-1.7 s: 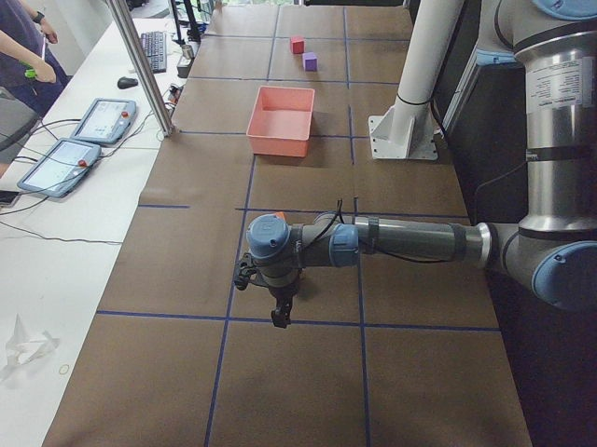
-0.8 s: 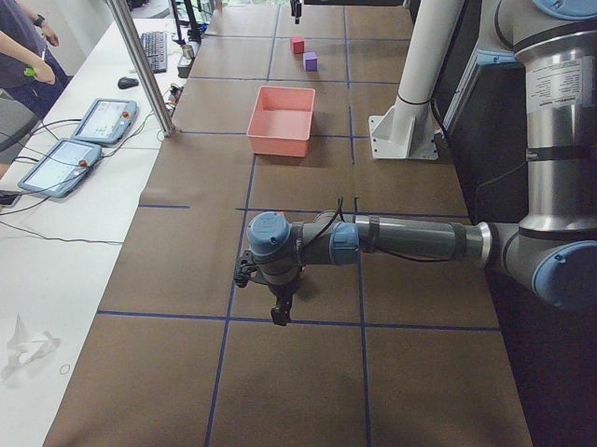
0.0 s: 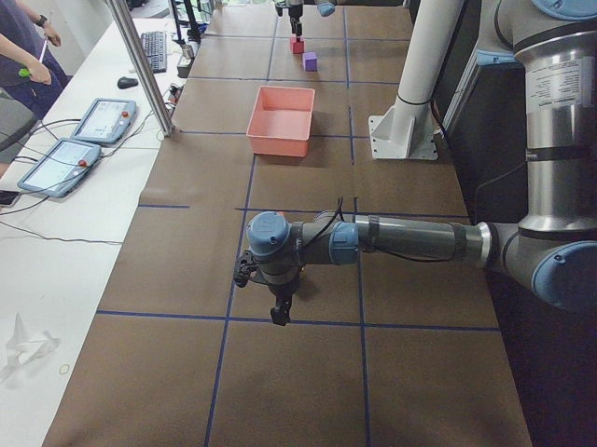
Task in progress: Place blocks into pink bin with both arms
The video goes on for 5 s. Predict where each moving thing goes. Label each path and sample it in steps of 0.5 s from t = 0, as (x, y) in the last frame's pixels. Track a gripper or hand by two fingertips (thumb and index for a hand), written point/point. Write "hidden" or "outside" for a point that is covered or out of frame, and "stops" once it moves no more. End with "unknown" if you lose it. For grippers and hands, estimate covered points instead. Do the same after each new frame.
red block: (297, 45) (297, 45) (294, 46) (286, 49) (278, 52) (279, 77) (278, 94) (276, 107) (274, 120) stops
green-handled reacher tool: (33, 63) (33, 63) (33, 64) (33, 65) (32, 66) (37, 72) (36, 75) (31, 75) (26, 75) (29, 69) (32, 63)
hand on the left: (46, 74)/(48, 84) (46, 74)/(48, 83) (47, 74)/(48, 83) (46, 75)/(48, 84) (46, 75)/(48, 86) (45, 74)/(44, 85) (44, 71)/(42, 81) (42, 67)/(39, 77) (40, 62)/(37, 72) (39, 60)/(39, 70) (39, 57)/(40, 69)
hand on the right: (50, 39)/(57, 46) (49, 39)/(56, 45) (49, 38)/(55, 45) (50, 39)/(56, 46) (50, 40)/(57, 47) (48, 38)/(53, 45) (46, 37)/(52, 43) (45, 36)/(51, 42) (45, 34)/(50, 41) (42, 32)/(47, 39) (38, 29)/(43, 37)
robot's left gripper: (287, 320)/(296, 288) (287, 320)/(296, 288) (287, 320)/(296, 288) (287, 320)/(296, 288) (286, 319)/(296, 288) (285, 318)/(295, 287) (278, 311)/(289, 281) (240, 278)/(257, 252) (247, 253)/(261, 229) (266, 237)/(266, 212) (278, 235)/(275, 212)
robot's right gripper: (300, 41)/(296, 34) (303, 48)/(299, 40) (299, 51)/(296, 45) (292, 50)/(290, 45) (278, 58)/(279, 53) (276, 85)/(280, 79) (278, 100)/(286, 90) (274, 88)/(280, 78) (268, 58)/(270, 49) (270, 29)/(267, 20) (280, 13)/(275, 6)

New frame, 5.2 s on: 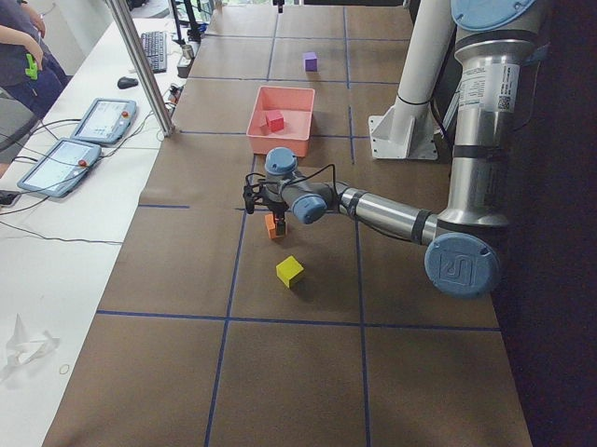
orange block: (276, 225) (276, 225) (276, 224) (276, 221) (276, 218) (275, 170) (275, 122) (285, 128) (290, 139) stops
green-handled reacher tool: (33, 61) (42, 67) (42, 69) (38, 68) (35, 67) (35, 70) (35, 73) (30, 66) (26, 62) (26, 61) (32, 53)
hand on the left: (38, 56)/(40, 68) (42, 52)/(42, 62) (42, 51)/(42, 60) (41, 50)/(41, 59) (40, 49)/(40, 59) (41, 50)/(41, 59) (43, 50)/(42, 59) (43, 46)/(41, 55) (42, 45)/(40, 54) (42, 44)/(40, 53) (44, 38)/(43, 46)
robot's left gripper: (279, 234)/(276, 211) (284, 233)/(281, 211) (280, 234)/(277, 212) (281, 237)/(279, 220) (281, 226)/(279, 213) (267, 174)/(266, 162) (275, 124)/(275, 113) (284, 117)/(283, 100) stops
robot's right gripper: (282, 13)/(276, 5) (284, 13)/(279, 5) (286, 12)/(281, 5) (287, 13)/(282, 5) (288, 13)/(283, 5) (291, 13)/(286, 6) (291, 13)/(286, 6) (292, 21)/(287, 14) (299, 43)/(296, 36) (305, 55)/(302, 47) (311, 62)/(308, 53)

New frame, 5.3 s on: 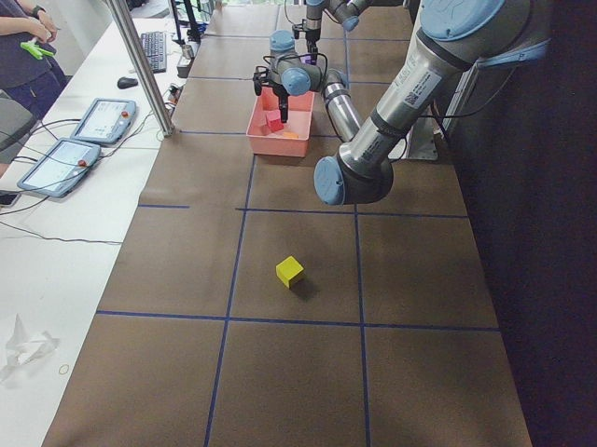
purple block: (310, 61) (306, 57) (301, 53) (292, 63) (294, 82) (302, 106) stops
yellow block: (290, 272) (290, 272) (290, 272) (290, 272) (290, 272) (290, 272) (291, 272) (291, 273) (291, 271) (292, 269) (287, 252)
green-handled reacher tool: (35, 47) (29, 40) (22, 33) (21, 35) (19, 38) (17, 41) (21, 46) (26, 51) (22, 54) (18, 57) (15, 61)
hand on the left: (46, 34)/(45, 42) (42, 32)/(42, 41) (39, 31)/(40, 41) (40, 34)/(41, 43) (40, 36)/(41, 46) (40, 39)/(40, 48) (42, 42)/(41, 51) stops
robot's left gripper: (284, 123)/(283, 106) (283, 125)/(282, 108) (275, 146)/(280, 129) (258, 180)/(269, 162) (254, 212)/(269, 192) (266, 241)/(282, 220) (271, 271)/(288, 250) (276, 276)/(293, 256) (283, 277)/(300, 257) (288, 281)/(305, 262) (291, 274)/(302, 261)
robot's right gripper: (314, 65)/(311, 56) (314, 65)/(312, 59) (305, 59)/(304, 52) (295, 65)/(298, 58) (291, 83)/(295, 74) (292, 78)/(296, 67) (294, 65)/(296, 54) (295, 62)/(297, 51) stops

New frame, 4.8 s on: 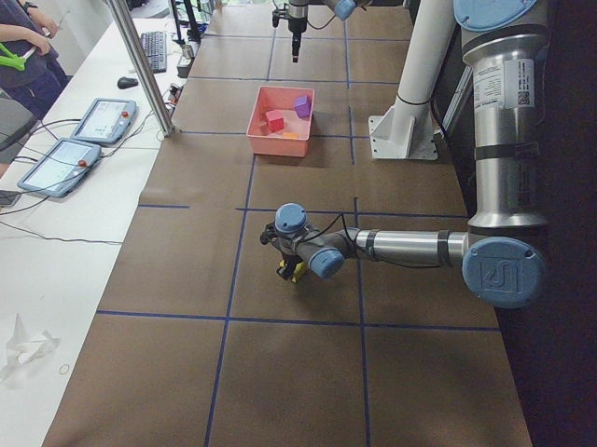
yellow block: (292, 268) (276, 220) (259, 171) (266, 142) (284, 123) (291, 117) stops
green-handled reacher tool: (15, 60) (17, 63) (18, 67) (17, 63) (14, 55) (18, 54) (25, 56) (32, 58) (39, 57) (40, 47) (41, 38)
robot's left gripper: (291, 277)/(303, 264) (281, 254)/(292, 242) (255, 191)/(263, 179) (271, 130)/(274, 120) (291, 105)/(292, 95) (285, 121)/(290, 106) (250, 163)/(263, 147) (229, 238)/(247, 215) (258, 294)/(272, 265) (281, 320)/(293, 290) (285, 328)/(296, 296)
robot's right gripper: (296, 62)/(298, 51) (290, 47)/(289, 36) (292, 24)/(288, 14) (306, 6)/outside (314, 3)/outside (319, 3)/outside stops

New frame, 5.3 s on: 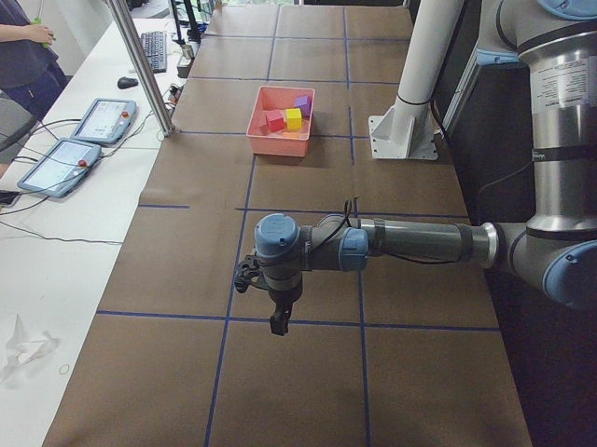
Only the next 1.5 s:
hand on the left: (49, 34)/(50, 43) (46, 22)/(49, 30) (42, 11)/(47, 18) (39, 3)/(46, 9)

